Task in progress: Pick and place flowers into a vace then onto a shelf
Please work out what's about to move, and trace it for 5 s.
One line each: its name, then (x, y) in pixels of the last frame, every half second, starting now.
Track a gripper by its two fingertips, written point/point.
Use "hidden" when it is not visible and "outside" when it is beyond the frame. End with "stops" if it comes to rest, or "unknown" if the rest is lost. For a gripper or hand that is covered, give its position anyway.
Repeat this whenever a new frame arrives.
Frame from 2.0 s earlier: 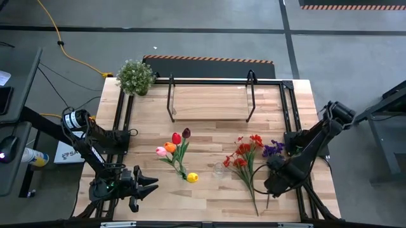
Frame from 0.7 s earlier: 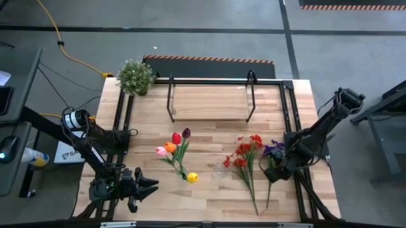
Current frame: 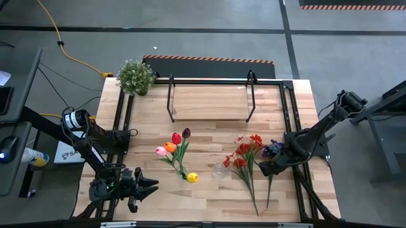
purple flower bunch: (272, 167) (271, 167) (271, 167) (271, 167) (271, 167) (271, 167) (270, 167) (268, 166) (273, 167) (278, 171) (266, 158)
robot's right gripper: (269, 172)/(276, 168) (264, 174)/(271, 170) (264, 177)/(270, 173) (268, 184)/(275, 180) (268, 180)/(275, 177) (265, 180)/(272, 176) (266, 176)/(273, 173) (271, 175)/(272, 175) (282, 177)/(283, 177) (288, 185)/(288, 185) (267, 175)/(267, 175)

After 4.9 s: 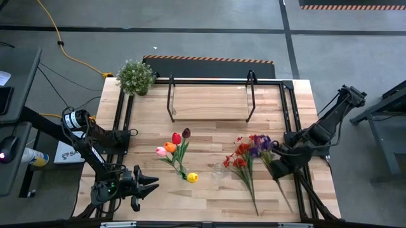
purple flower bunch: (268, 163) (260, 137) (255, 139) (250, 141) (245, 143) (242, 144) (240, 145) (235, 147) (227, 151) (219, 155) (215, 157)
robot's left gripper: (159, 179)/(159, 185) (159, 181)/(159, 187) (160, 189)/(159, 194) (160, 192)/(158, 197) (160, 192)/(158, 197) (160, 192)/(158, 197) (160, 188)/(159, 193) stops
robot's right gripper: (273, 179)/(273, 179) (252, 156)/(252, 156) (247, 139)/(247, 139) (234, 149)/(234, 149) (229, 152)/(229, 152) (227, 151)/(227, 151) (227, 152)/(227, 152) (227, 155)/(227, 153) (229, 163)/(228, 158) (233, 171)/(232, 167) (242, 176)/(241, 171)

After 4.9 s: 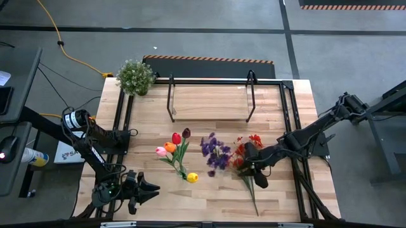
red flower bunch: (249, 161) (249, 161) (249, 161) (249, 161) (249, 161) (250, 160) (251, 160) (257, 155) (263, 150) (264, 142) (257, 127)
robot's right gripper: (239, 175)/(238, 171) (249, 174)/(250, 170) (252, 175)/(254, 171) (251, 178)/(253, 174) (249, 177)/(251, 174) (249, 175)/(252, 172) (255, 172)/(256, 171) (266, 168)/(266, 168) (274, 165)/(274, 165) (272, 155)/(272, 155) (255, 144)/(255, 144)

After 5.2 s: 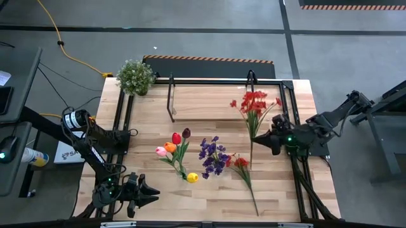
purple flower bunch: (214, 158) (214, 158) (214, 158) (214, 158) (215, 158) (215, 156) (215, 157) (214, 160) (214, 162) (217, 168) (219, 173)
red flower bunch: (254, 121) (255, 112) (242, 120) (235, 125) (235, 125) (233, 127) (230, 134) (226, 140) (224, 145) (221, 148) (220, 151)
robot's right gripper: (252, 140)/(252, 140) (247, 132)/(247, 132) (235, 140)/(235, 140) (229, 142)/(229, 142) (229, 141)/(229, 141) (228, 143)/(228, 143) (226, 148)/(226, 148) (224, 152)/(224, 152) (223, 158)/(223, 157) (224, 163)/(224, 163) (224, 167)/(224, 167)

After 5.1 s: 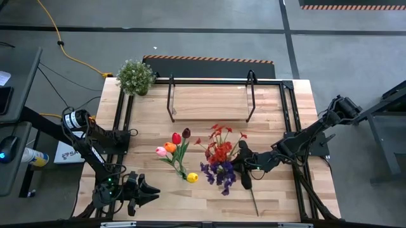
red flower bunch: (219, 151) (219, 156) (218, 160) stops
robot's right gripper: (224, 167)/(224, 167) (225, 170)/(225, 167) (228, 173)/(227, 168) (235, 172)/(234, 167) (254, 182)/(255, 178) (255, 183)/(257, 180) (253, 187)/(255, 184) (249, 188)/(252, 185) stops

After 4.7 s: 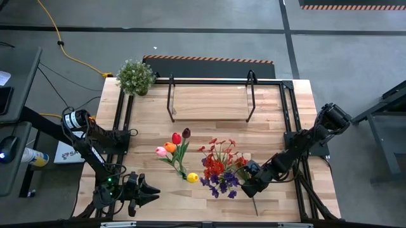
red flower bunch: (243, 178) (246, 175) (249, 172) (251, 170) (253, 165) (257, 159) (256, 139) (256, 123) (264, 123) (272, 123) (277, 122)
robot's right gripper: (248, 188)/(250, 185) (250, 186)/(253, 183) (253, 182)/(256, 180) (258, 178)/(258, 178) (260, 177)/(260, 177) (263, 169)/(263, 169) (259, 152)/(259, 152) (254, 134)/(254, 134) (260, 129)/(260, 129) (263, 129)/(263, 129) (261, 139)/(261, 139)

